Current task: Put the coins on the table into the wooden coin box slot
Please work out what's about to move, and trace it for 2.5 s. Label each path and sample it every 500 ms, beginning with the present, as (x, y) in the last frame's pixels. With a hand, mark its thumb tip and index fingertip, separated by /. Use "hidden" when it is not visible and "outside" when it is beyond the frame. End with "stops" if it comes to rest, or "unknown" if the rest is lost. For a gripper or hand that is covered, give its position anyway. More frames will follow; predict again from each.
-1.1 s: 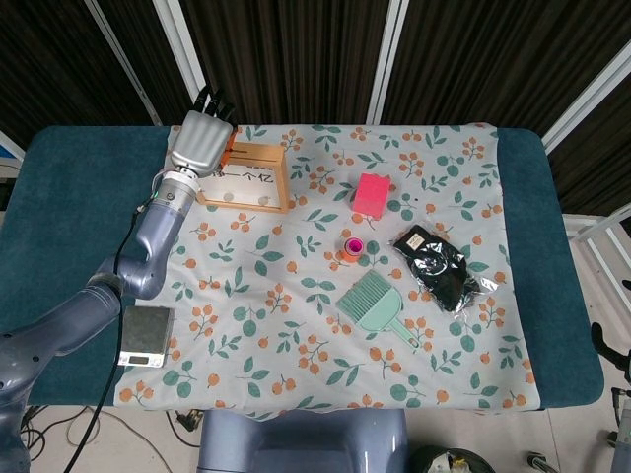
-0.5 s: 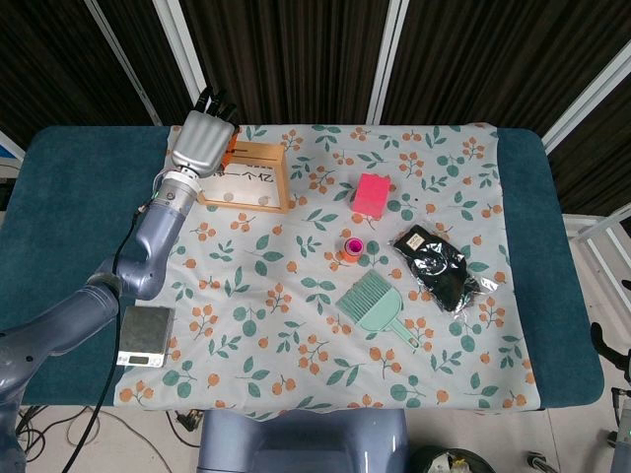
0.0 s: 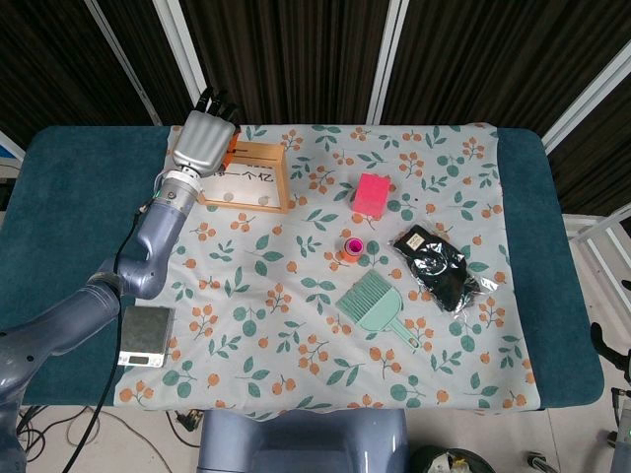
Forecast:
left robot hand: (237, 135)/(239, 129) (238, 135)/(240, 130) (237, 136)/(240, 129) (230, 137)/(236, 114) (162, 205)/(165, 169) (103, 280)/(99, 236)
right robot hand: (595, 324)/(623, 283) (595, 324)/(623, 283) (595, 324)/(623, 283) (596, 324)/(624, 283) (583, 324)/(603, 280) (562, 329)/(569, 283)

